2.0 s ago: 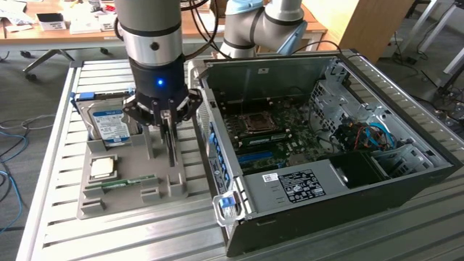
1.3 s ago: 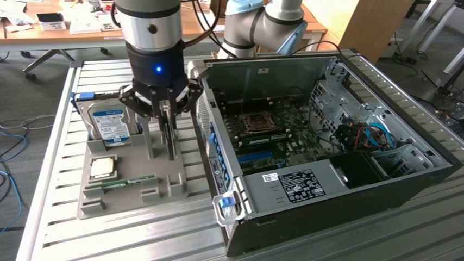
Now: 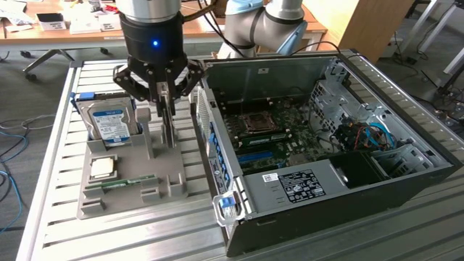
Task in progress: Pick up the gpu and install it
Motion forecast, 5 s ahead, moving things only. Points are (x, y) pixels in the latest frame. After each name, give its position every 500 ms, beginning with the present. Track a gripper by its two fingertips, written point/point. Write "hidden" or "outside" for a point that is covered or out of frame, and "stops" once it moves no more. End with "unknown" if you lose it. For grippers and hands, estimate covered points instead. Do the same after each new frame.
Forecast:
green graphics card with black fan: (166, 115) (166, 109) (165, 103) (164, 97) (164, 91) (163, 86) (163, 85) (163, 84) (163, 83) (165, 82) (167, 82)
gripper: (172, 113)/(162, 115) (171, 108)/(161, 109) (170, 102)/(160, 103) (170, 96)/(159, 97) (169, 89)/(158, 90) (168, 84)/(157, 85) (168, 83)/(157, 84) (168, 82)/(157, 83) stops

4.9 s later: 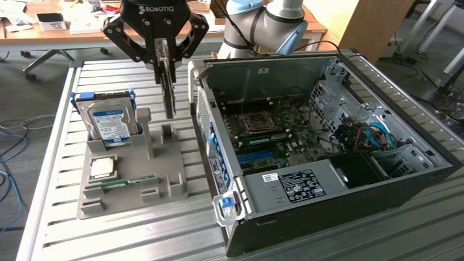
green graphics card with black fan: (166, 82) (171, 81) (177, 81) (183, 80) (191, 79) (199, 78) (207, 77) (216, 76) (224, 75) (232, 74) (240, 73)
gripper: (171, 80)/(160, 81) (175, 80)/(163, 81) (180, 79)/(169, 80) (186, 79)/(175, 80) (193, 78)/(182, 79) (201, 77)/(190, 78) (209, 76)/(199, 77) (217, 76)/(207, 77) (225, 75)/(216, 76) (234, 74)/(224, 75) (242, 73)/(233, 74)

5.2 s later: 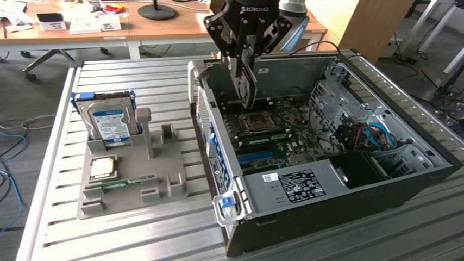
green graphics card with black fan: (244, 73) (251, 72) (258, 71) (265, 70) (272, 69) (278, 68) (285, 67) (292, 66) (300, 65) (307, 64) (313, 64)
gripper: (246, 73)/(236, 74) (253, 72)/(244, 73) (261, 72)/(251, 73) (267, 71)/(258, 72) (274, 70)/(265, 71) (280, 70)/(272, 71) (287, 69)/(278, 70) (295, 68)/(286, 69) (307, 67)/(299, 68) (313, 66)/(305, 67) (319, 66)/(311, 66)

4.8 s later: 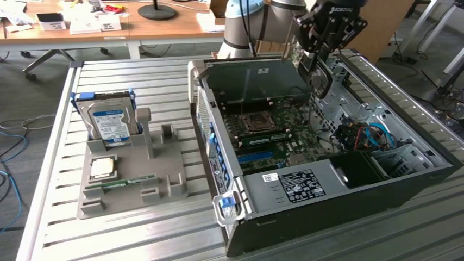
green graphics card with black fan: (312, 64) (314, 63) (317, 63) (320, 63) (322, 62) (326, 62) (330, 61) (334, 61) stops
gripper: (317, 66)/(309, 67) (320, 66)/(312, 66) (320, 66)/(312, 66) (323, 65)/(315, 66) (328, 65)/(320, 66) (333, 65)/(325, 65) (338, 64)/(330, 65) (342, 64)/(334, 64) stops

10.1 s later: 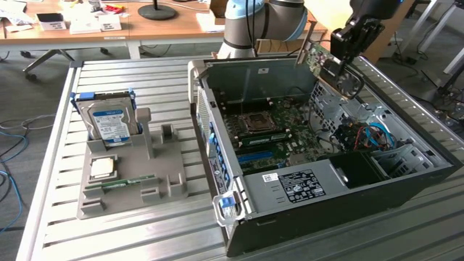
green graphics card with black fan: (332, 67) (331, 68) (329, 68) (328, 69) (327, 70) (326, 70) (325, 70) stops

